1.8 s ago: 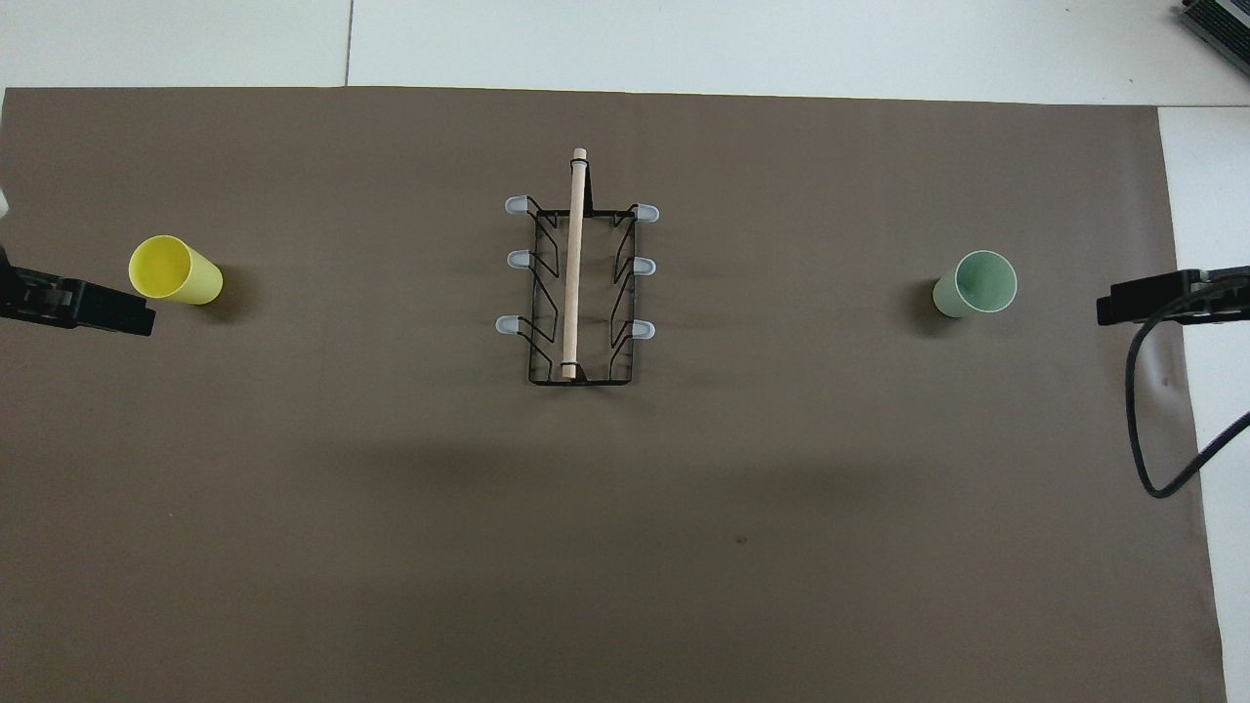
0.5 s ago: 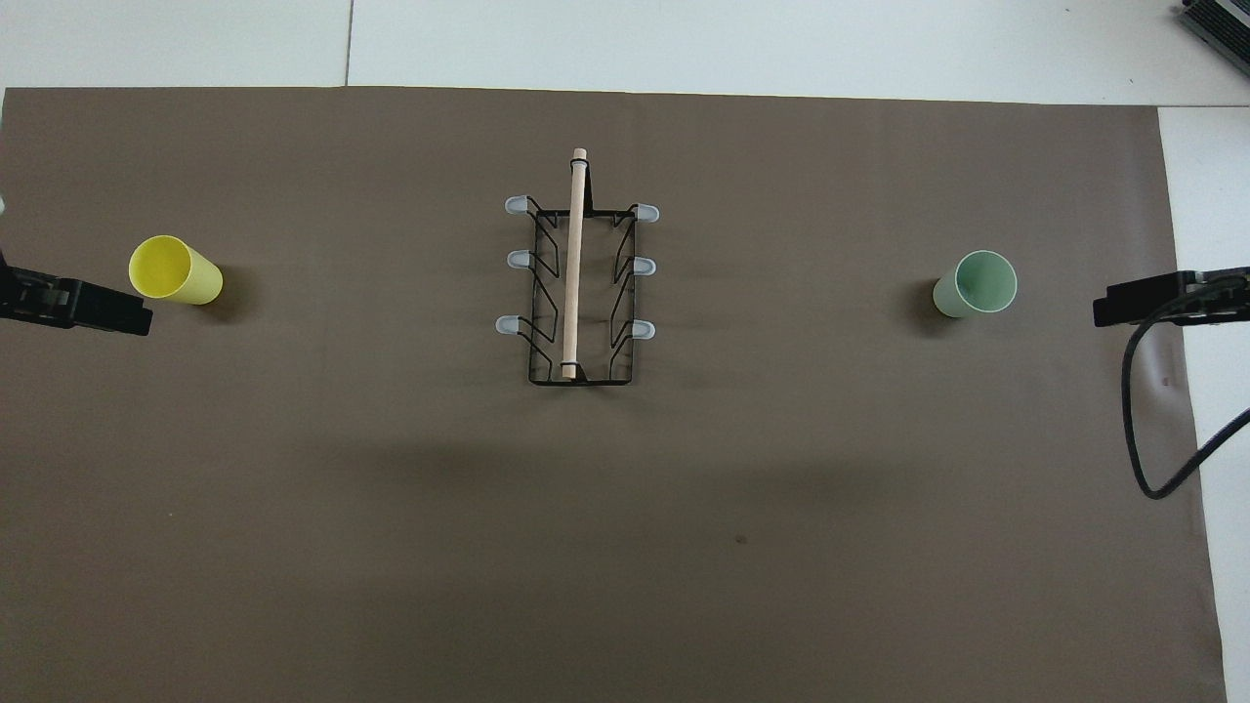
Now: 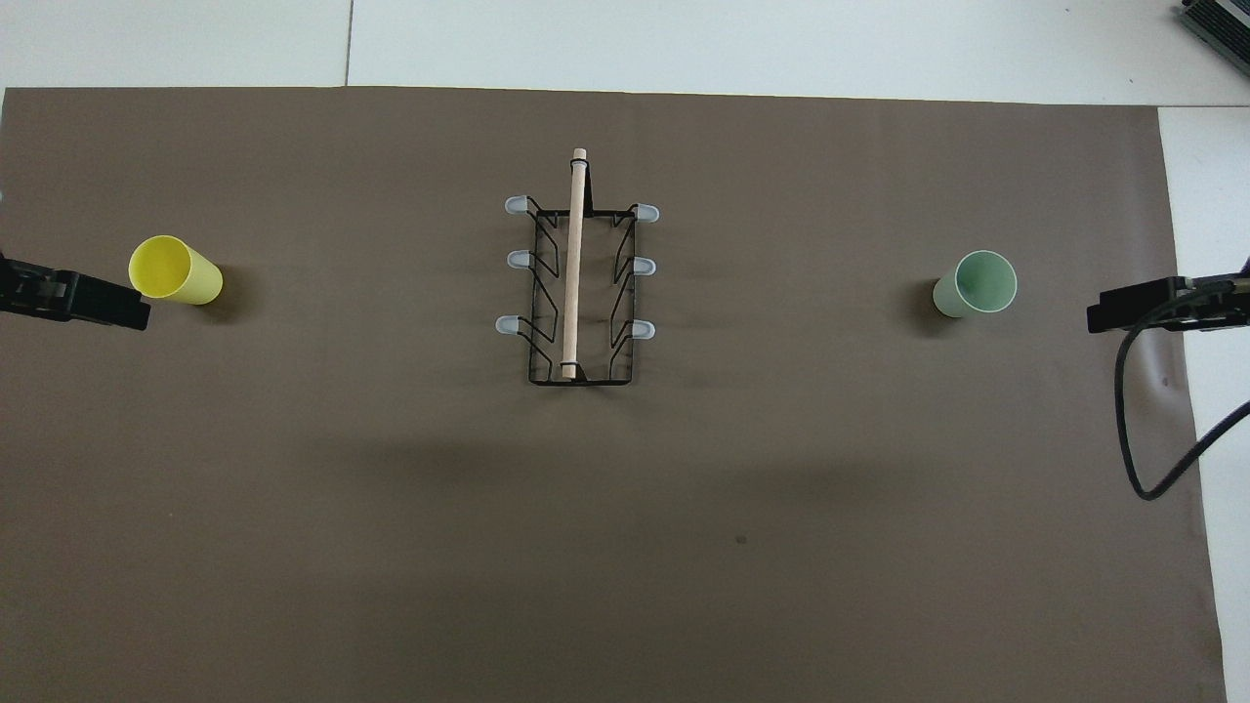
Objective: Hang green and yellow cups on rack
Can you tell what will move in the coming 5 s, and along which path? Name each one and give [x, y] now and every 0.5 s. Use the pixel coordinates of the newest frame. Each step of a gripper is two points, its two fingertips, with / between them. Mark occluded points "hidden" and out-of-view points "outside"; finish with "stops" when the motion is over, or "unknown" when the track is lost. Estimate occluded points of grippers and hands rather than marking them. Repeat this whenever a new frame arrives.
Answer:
robot's left gripper: [137, 315]/[31, 301] [130, 248]/[32, 260] [142, 205]/[51, 236] [142, 166]/[72, 224] [125, 164]/[78, 233] [86, 178]/[62, 251] [90, 205]/[84, 275] [124, 231]/[133, 297] [142, 252]/[162, 314] [146, 256]/[171, 315] [156, 262]/[183, 319]
robot's right gripper: [1204, 319]/[1100, 319] [1199, 315]/[1094, 317] [1193, 313]/[1088, 316] [1108, 297]/[1009, 312] [1068, 287]/[982, 326] [1081, 292]/[1002, 340] [1090, 281]/[1042, 355] [1062, 277]/[1037, 356] [1015, 283]/[1004, 357] [994, 260]/[994, 334] [965, 250]/[975, 320]

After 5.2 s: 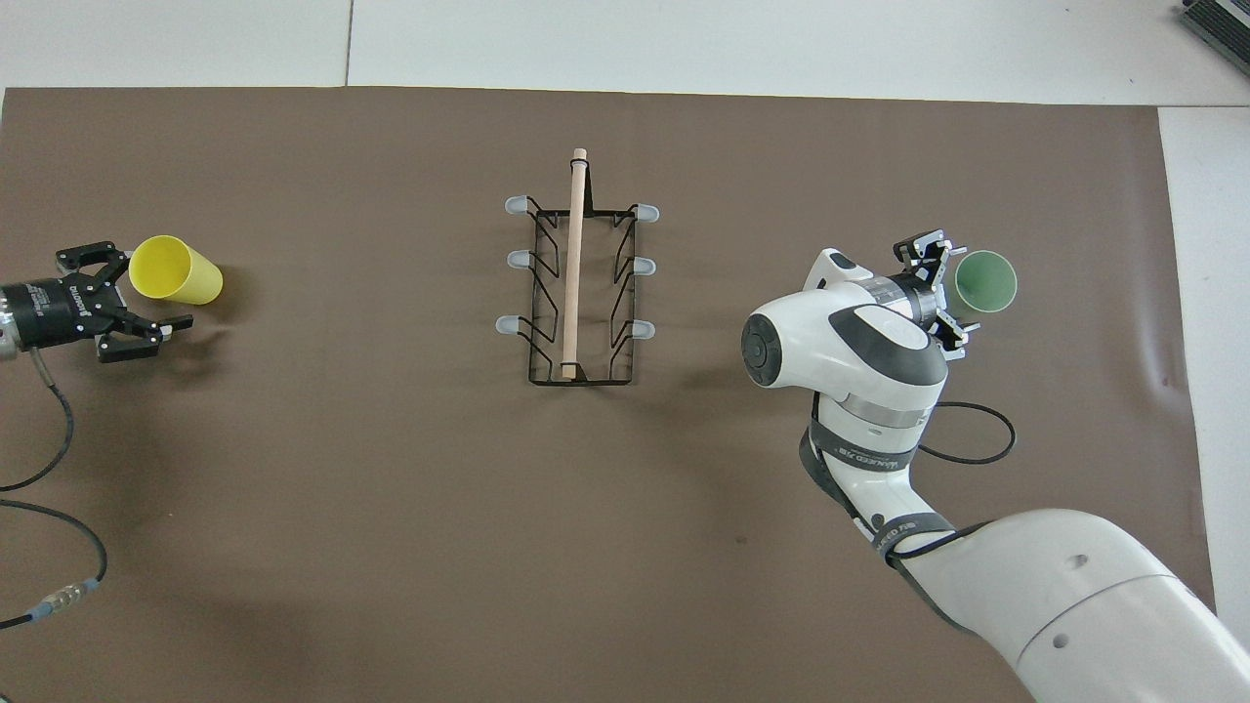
yellow cup: [176, 269] [176, 269] [176, 269] [180, 268] [180, 239] [164, 217] [136, 200] [200, 213] [297, 235] [399, 266] [423, 273]
pale green cup: [975, 283] [975, 283] [975, 283] [975, 283] [975, 283] [978, 284] [983, 285] [986, 286] [990, 289] [998, 274] [1002, 272]
robot's left gripper: [159, 261]/[187, 316] [165, 264]/[198, 316] [172, 256]/[206, 308] [181, 249]/[215, 302] [194, 239]/[220, 279] [172, 185]/[198, 232] [135, 167]/[158, 224] [198, 169]/[199, 233] [296, 190]/[278, 251] [393, 216]/[358, 268] [443, 244]/[401, 288]
robot's right gripper: [958, 252]/[971, 321] [950, 257]/[963, 324] [941, 258]/[959, 322] [938, 263]/[959, 326] [940, 269]/[964, 330] [946, 268]/[972, 328] [962, 262]/[988, 323] [962, 264]/[986, 321] [968, 268]/[987, 312] [973, 251]/[989, 297] [976, 246]/[977, 300]

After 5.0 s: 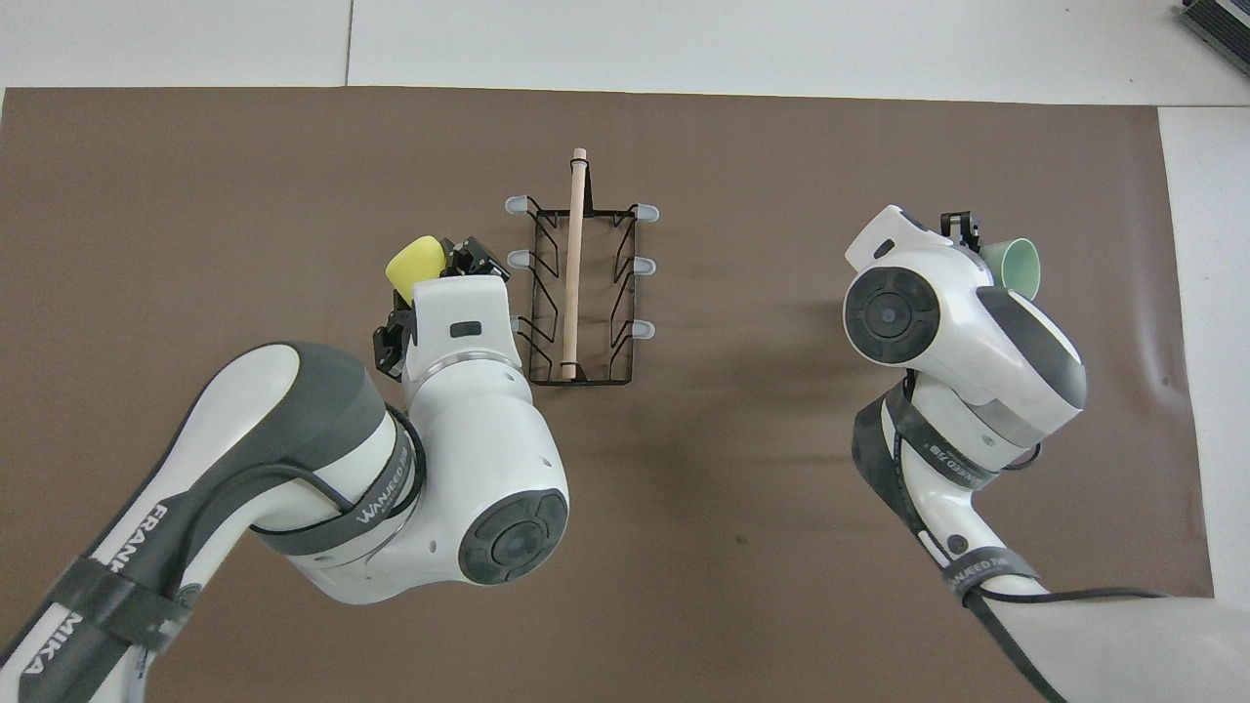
yellow cup: [424, 273] [452, 289] [466, 298] [470, 296] [486, 310] [502, 335] [511, 334] [516, 327] hidden [518, 326] [518, 326]
pale green cup: [1002, 271] hidden [875, 266] [811, 240] [740, 222] [706, 227] [681, 251] [657, 291] [649, 319] [643, 320] [629, 328]
robot's left gripper: [446, 246]/[403, 289] [485, 263]/[435, 296] [488, 269]/[439, 301] [486, 265]/[439, 300] [499, 270]/[453, 304] [521, 307]/[477, 339] [537, 308]/[475, 353] [521, 282]/[455, 333] [485, 260]/[407, 301] [425, 256]/[340, 275] [347, 257]/[255, 266]
robot's right gripper: [974, 246]/[974, 301] [933, 247]/[916, 305] [880, 250]/[853, 306] [811, 219]/[779, 274] [750, 191]/[713, 244] [705, 199]/[665, 250] [693, 219]/[652, 267] [655, 262]/[617, 311] [651, 288]/[615, 337] [645, 289]/[610, 337] [627, 299]/[597, 346]

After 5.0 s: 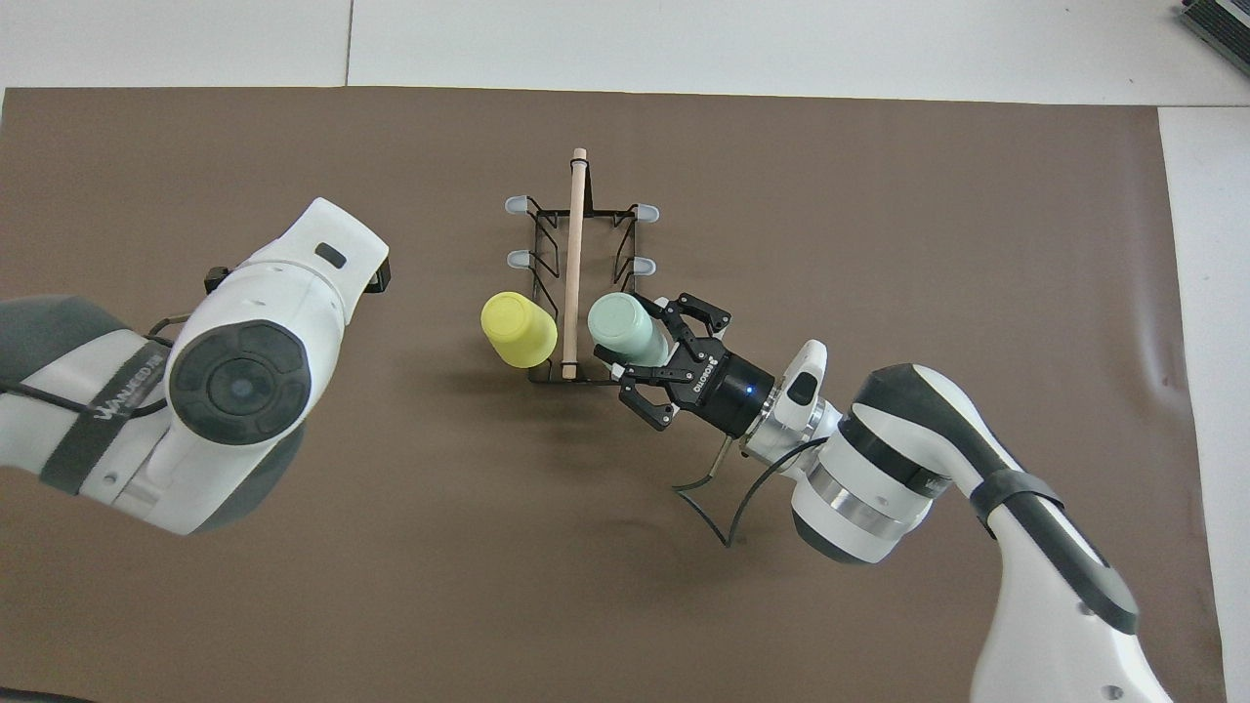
robot's left gripper: [353, 257]/[262, 267] [267, 264]/[169, 262] [172, 274]/[62, 265] [151, 302]/[41, 288] [151, 315]/[45, 303] [134, 318]/[28, 308] [133, 323]/[26, 313] stops
robot's right gripper: [627, 299]/[596, 346] [628, 298]/[597, 344] [643, 294]/[600, 357] [665, 281]/[616, 340] [662, 280]/[611, 338] [690, 241]/[641, 310] [737, 202]/[696, 282] [815, 193]/[797, 277] [906, 230]/[915, 309] [1016, 267]/[1049, 347] [1067, 279]/[1069, 376]

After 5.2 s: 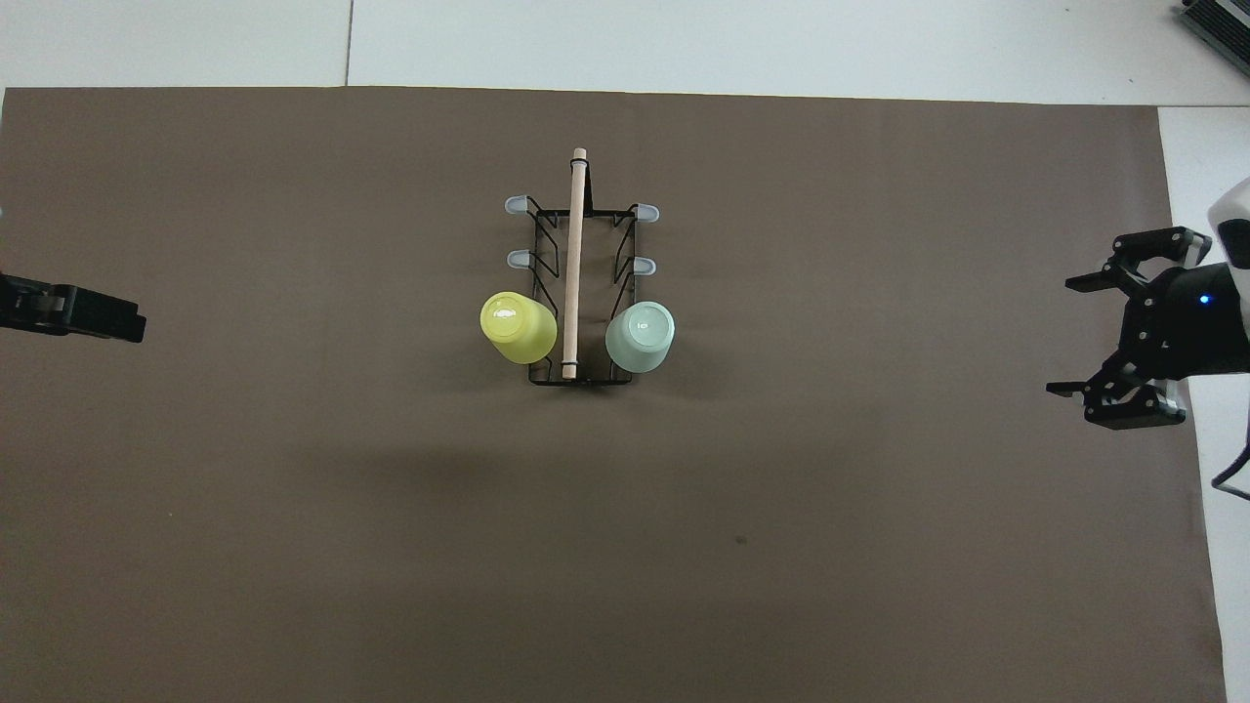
robot's left gripper: [132, 328]/[25, 317] [132, 328]/[25, 317] [132, 328]/[25, 317] [132, 328]/[25, 317] [132, 328]/[25, 317] [132, 328]/[25, 317] [132, 328]/[25, 317] [132, 328]/[25, 317] [122, 330]/[14, 320] [91, 334]/outside [88, 339]/outside
robot's right gripper: [1075, 289]/[1059, 385] [1096, 327]/[1033, 386] [1112, 353]/[1028, 370] [1181, 370]/[1085, 382] outside/[1179, 380] outside/[1150, 382] [1243, 352]/[1133, 347] [1238, 333]/[1129, 328] stops

